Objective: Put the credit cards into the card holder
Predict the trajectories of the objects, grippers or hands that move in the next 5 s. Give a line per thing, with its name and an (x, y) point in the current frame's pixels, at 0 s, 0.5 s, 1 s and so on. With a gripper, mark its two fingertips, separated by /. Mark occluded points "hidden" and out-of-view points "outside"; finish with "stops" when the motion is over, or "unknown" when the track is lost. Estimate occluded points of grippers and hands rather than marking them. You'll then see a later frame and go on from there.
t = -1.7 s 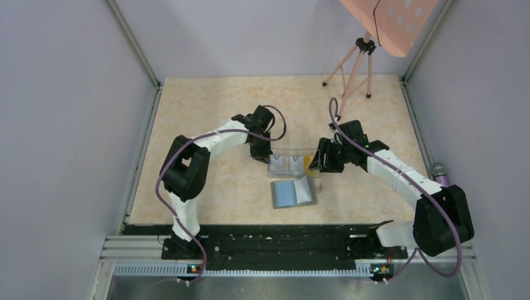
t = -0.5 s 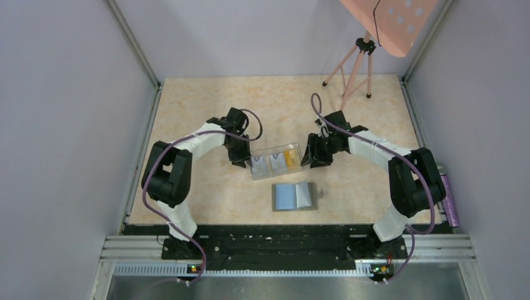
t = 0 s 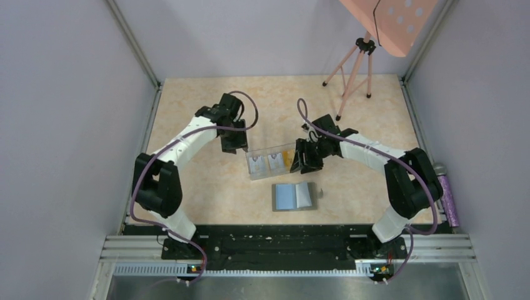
robot's left gripper: (236, 153)/(247, 151) (262, 158)/(271, 155) (266, 166)/(273, 164) (271, 168)/(275, 167) (276, 168)/(277, 167) (277, 166)/(280, 166) (277, 166)/(277, 166) (278, 161)/(281, 161) (275, 167)/(278, 166) stops
robot's right gripper: (292, 170)/(301, 172) (293, 156)/(301, 157) (288, 168)/(293, 168) stops

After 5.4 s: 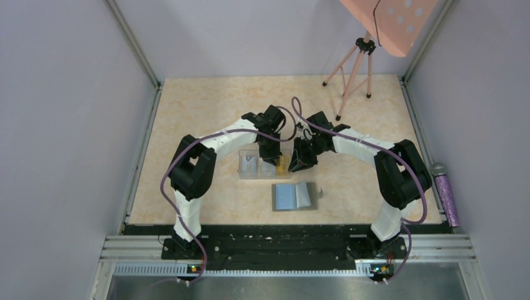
robot's left gripper: (276, 165)/(279, 164) (276, 168)/(279, 168) (277, 168)/(277, 168) (279, 165)/(279, 165) (281, 164)/(283, 164) (282, 165)/(284, 164) (289, 162)/(291, 162) stops
robot's right gripper: (289, 170)/(292, 171) (289, 170)/(292, 171) (289, 170)/(292, 171) (289, 171)/(292, 171) (290, 171)/(292, 172) (290, 172)/(293, 173) (291, 172)/(293, 173) (291, 172)/(293, 173) (293, 170)/(295, 171) (293, 169)/(296, 170) (299, 162)/(302, 163)

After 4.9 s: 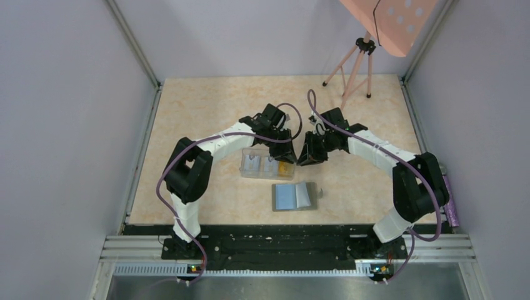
yellow credit card: (284, 165) (284, 165) (283, 165) (280, 165) (277, 165) (277, 164) (277, 157) (276, 146) (287, 153) (291, 156) (293, 164)
robot's left gripper: (292, 162)/(296, 161) (290, 167)/(295, 165) (289, 166)/(294, 165) (283, 166)/(289, 164) (281, 163)/(287, 162) (278, 163)/(282, 162) (279, 163)/(279, 163) (274, 147)/(274, 147) (285, 155)/(285, 155) (287, 155)/(288, 155) (268, 178)/(271, 176)
robot's right gripper: (298, 163)/(301, 164) (300, 162)/(303, 162) (300, 162)/(303, 163) (300, 162)/(302, 163) (299, 162)/(302, 163) (299, 162)/(302, 163) (299, 162)/(302, 163) (294, 157)/(304, 161) (292, 158)/(295, 162) (292, 154)/(292, 154) (295, 163)/(295, 163)

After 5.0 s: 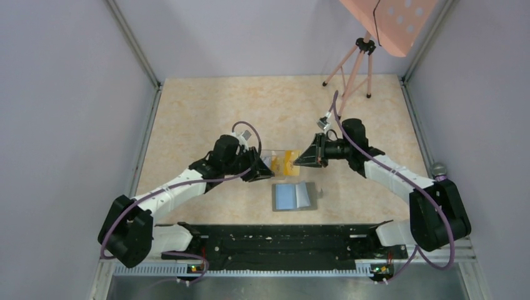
yellow credit card: (292, 163) (299, 175) (303, 184) (303, 188) (303, 191) (302, 193) (300, 195) stops
clear plastic card tray: (259, 164) (260, 164) (266, 149) (268, 146) stops
robot's left gripper: (270, 175)/(274, 174) (261, 183)/(264, 182) (277, 167)/(280, 165) (273, 174)/(277, 173) (267, 197)/(271, 196) (272, 201)/(275, 200) stops
robot's right gripper: (294, 162)/(294, 162) (302, 174)/(302, 174) (306, 183)/(306, 183) (304, 187)/(304, 187) (305, 192)/(306, 192) (304, 193)/(304, 193) (301, 195)/(301, 195) (299, 196)/(300, 196) (299, 196)/(299, 196) (299, 195)/(299, 195) (299, 191)/(299, 191)

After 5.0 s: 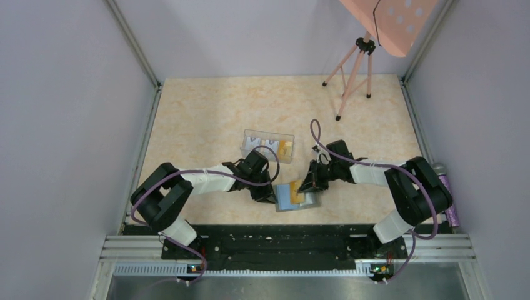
yellow credit card: (297, 192) (299, 194) (299, 196) (300, 197) (305, 197) (308, 197) (304, 197) (298, 198) stops
grey card holder with blue sleeves: (296, 196) (298, 196) (298, 197) (302, 197) (308, 196) (311, 196) (309, 197) stops
robot's left gripper: (275, 202)/(277, 201) (276, 202)/(278, 202) (276, 202)/(278, 202) (277, 202)/(279, 202) (278, 202)/(280, 202) (280, 200)/(282, 200) (284, 200)/(285, 199) (284, 199)/(285, 199) (274, 196)/(281, 195) (287, 195)/(294, 193) (288, 198)/(295, 196)
robot's right gripper: (299, 191)/(299, 191) (301, 193)/(301, 193) (299, 195)/(299, 195) (297, 194)/(304, 196) (298, 193)/(313, 193) (300, 191)/(317, 190) (301, 196)/(313, 196) (297, 198)/(302, 198) (289, 200)/(303, 201) (299, 199)/(303, 199) (303, 202)/(305, 202)

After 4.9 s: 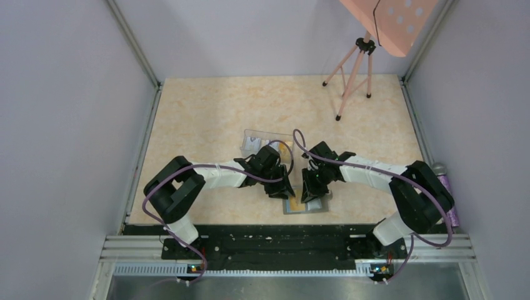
robot's left gripper: (288, 198)/(295, 195) (289, 198)/(295, 196) (292, 196)/(296, 194) (297, 194)/(301, 192) (295, 194)/(301, 192) (294, 196)/(300, 194) (297, 195)/(303, 194) (293, 193)/(300, 193) (300, 192)/(307, 192) stops
robot's right gripper: (302, 201)/(304, 201) (304, 202)/(304, 202) (302, 202)/(306, 202) (301, 199)/(314, 199) (307, 187)/(315, 188) (311, 201)/(312, 201) stops

